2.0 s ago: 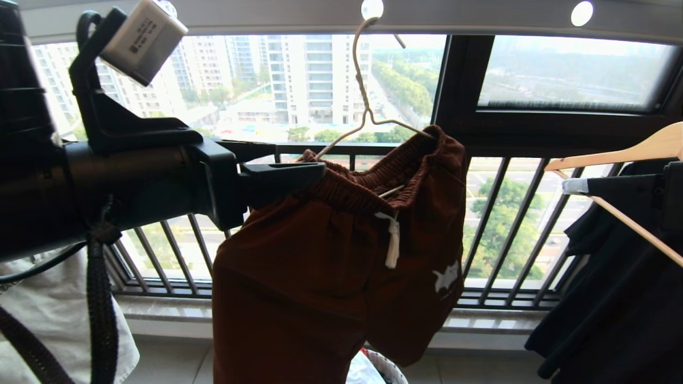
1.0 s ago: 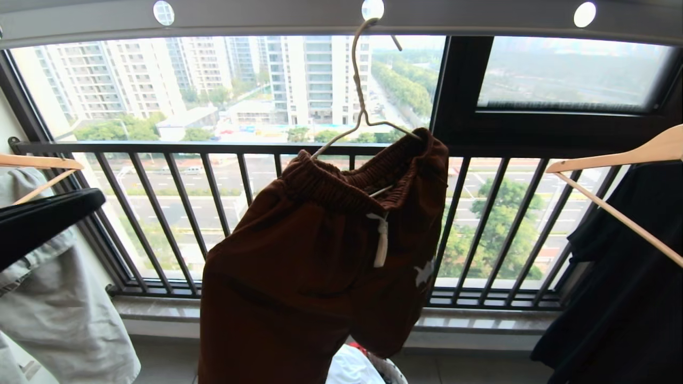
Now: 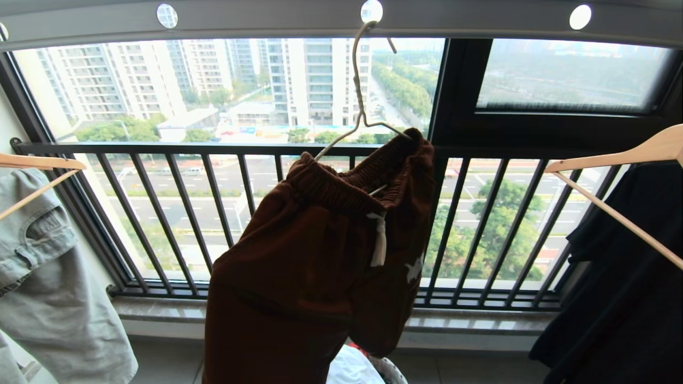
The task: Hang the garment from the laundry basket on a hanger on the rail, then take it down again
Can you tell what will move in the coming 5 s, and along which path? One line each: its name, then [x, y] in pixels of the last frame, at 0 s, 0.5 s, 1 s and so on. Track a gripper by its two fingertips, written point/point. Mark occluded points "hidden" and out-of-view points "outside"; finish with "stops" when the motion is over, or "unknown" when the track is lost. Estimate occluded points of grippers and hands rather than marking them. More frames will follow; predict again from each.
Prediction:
brown shorts: [317, 269] [322, 268] [328, 270] [325, 269] [332, 270] [337, 270] [334, 267] [339, 267] [344, 267] [346, 265] [349, 264]
cream wire hanger: [337, 157] [341, 158] [344, 159] [343, 160] [345, 163] [347, 165] [346, 165] [348, 166] [352, 168] stops
robot's left gripper: outside outside outside outside outside outside outside outside outside outside [136, 158]/[137, 159]

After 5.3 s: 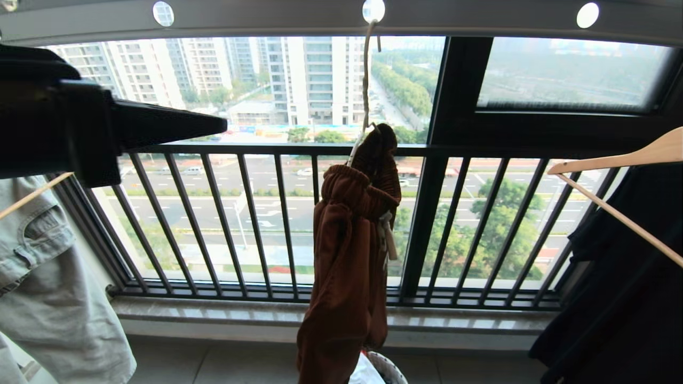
brown shorts: [350, 263] [350, 262] [349, 262] [347, 262] [346, 262] [328, 262] [308, 262] [288, 262] [274, 256] [272, 286] [301, 296]
cream wire hanger: [356, 171] [356, 170] [356, 169] [355, 169] [354, 169] [342, 159] [327, 149] [312, 138] [287, 128] [287, 176] [300, 205]
robot's left gripper: [220, 119]/[222, 119] [312, 105]/[341, 112] [330, 103]/[385, 121] [344, 90]/[407, 112] [352, 102]/[397, 119] [369, 103]/[373, 105] [365, 94]/[369, 95] [355, 80]/[360, 82] [340, 66]/[345, 68] [338, 121]/[342, 122] [342, 153]/[346, 154]

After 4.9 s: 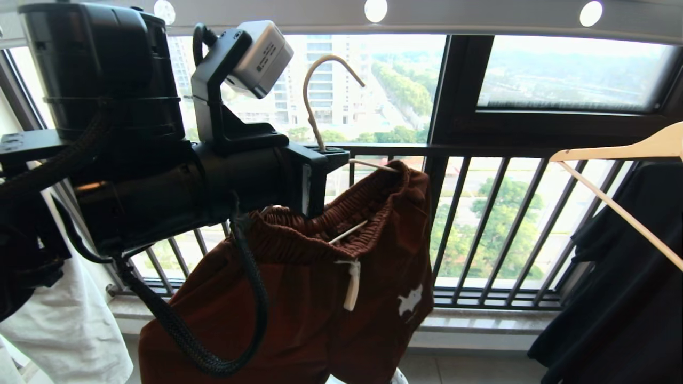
brown shorts: [299, 295] [317, 302] [328, 304] [342, 295] [330, 290] [335, 293] [334, 294] [333, 292] [334, 291] [336, 291] [341, 285]
cream wire hanger: [298, 203] [315, 221] [329, 233] [336, 225] [331, 220] [335, 224] [336, 226] [333, 222] [332, 219] [334, 221] [338, 219]
robot's left gripper: [342, 149]/[346, 150] [348, 175]/[352, 177] [360, 189]/[363, 190] [357, 186]/[360, 188] [355, 181]/[358, 182] [357, 185]/[360, 186] [358, 186]/[361, 187] [357, 182]/[360, 183] stops
robot's right gripper: outside outside outside [543, 158]/[544, 158] [465, 196]/[466, 196] [407, 207]/[414, 206] [391, 210]/[423, 205] [380, 212]/[422, 206] [389, 209]/[411, 207] [411, 200]/[413, 200] [433, 187]/[435, 187]

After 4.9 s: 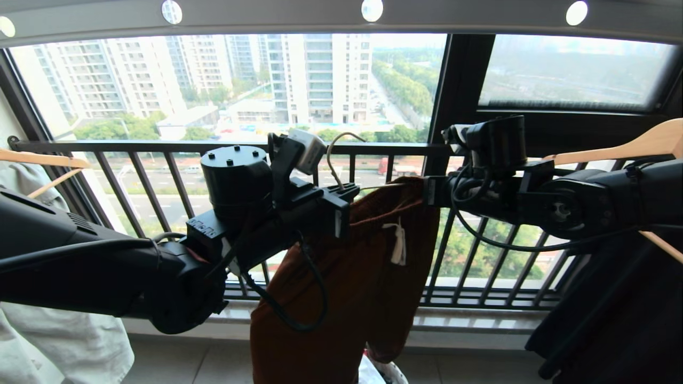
brown shorts: [341, 286] [340, 280] [355, 279] [370, 291] [372, 305] [384, 310] [372, 328] [370, 338] stops
cream wire hanger: [338, 220] [338, 217] [355, 217] [367, 205] [367, 200] [359, 193] [350, 192] [343, 197] [335, 204] [330, 204] [325, 200]
robot's left gripper: [353, 183]/[356, 184] [351, 181]/[354, 182] [358, 191]/[360, 192] [358, 190]/[361, 191] [359, 184]/[361, 185] [351, 180]/[353, 181] [341, 172]/[343, 173] [338, 182]/[341, 183] [332, 186]/[335, 187] [330, 189]/[332, 190] [323, 183]/[325, 184]
robot's right gripper: [433, 187]/[434, 187] [437, 183]/[439, 183] [442, 174]/[444, 174] [431, 188]/[432, 188] [399, 214]/[401, 214] [393, 232]/[394, 232] [383, 260]/[385, 259] [378, 279]/[380, 279] [377, 285]/[378, 285] stops

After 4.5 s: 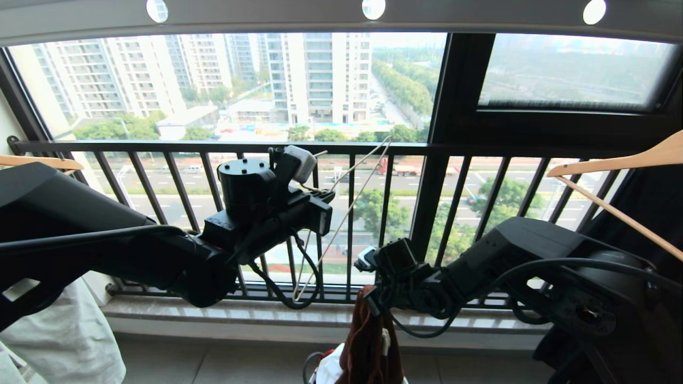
brown shorts: [371, 343] [371, 342] [371, 343] [369, 354] [355, 362] stops
cream wire hanger: [331, 204] [325, 201] [321, 198] [319, 195] [318, 196] [317, 205] [309, 235] [287, 260] [270, 267] [280, 235] [291, 203]
robot's left gripper: [330, 189]/[333, 190] [323, 183]/[326, 184] [319, 179]/[321, 180] [317, 178]/[319, 179] [315, 177]/[317, 178] [316, 184]/[318, 185] [320, 213]/[323, 214] [303, 225]/[305, 226] [286, 242]/[288, 244] [294, 214]/[296, 216] [304, 165]/[308, 167]
robot's right gripper: [372, 290]/[373, 289] [372, 288]/[373, 287] [374, 284]/[375, 283] [371, 290]/[378, 282] [367, 299]/[385, 279] [378, 297]/[391, 285] [400, 289]/[401, 289] [405, 266]/[405, 265] [405, 268]/[406, 267] [425, 269]/[425, 268] [425, 273]/[426, 272]

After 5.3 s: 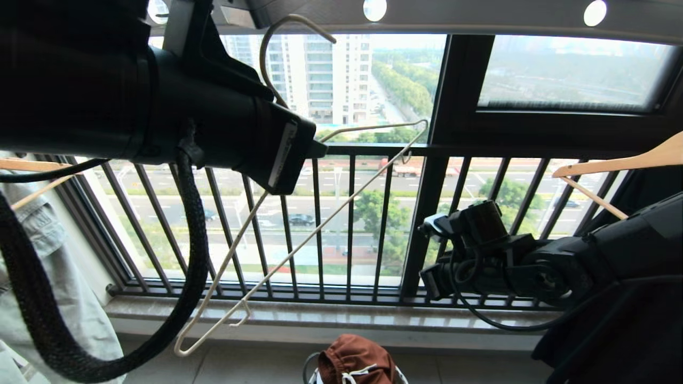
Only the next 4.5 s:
cream wire hanger: [297, 187] [318, 157] [332, 141] [336, 131] [335, 126] [333, 121] [334, 121] [336, 123] [334, 171] [354, 176]
robot's left gripper: [323, 143]/[326, 145] [346, 120]/[350, 121] [355, 102]/[359, 104] [356, 99]/[360, 101] [349, 90]/[353, 93] [348, 95]/[352, 97] [352, 94]/[356, 96] [353, 96]/[357, 98] [340, 90]/[371, 108] [321, 71]/[377, 101]

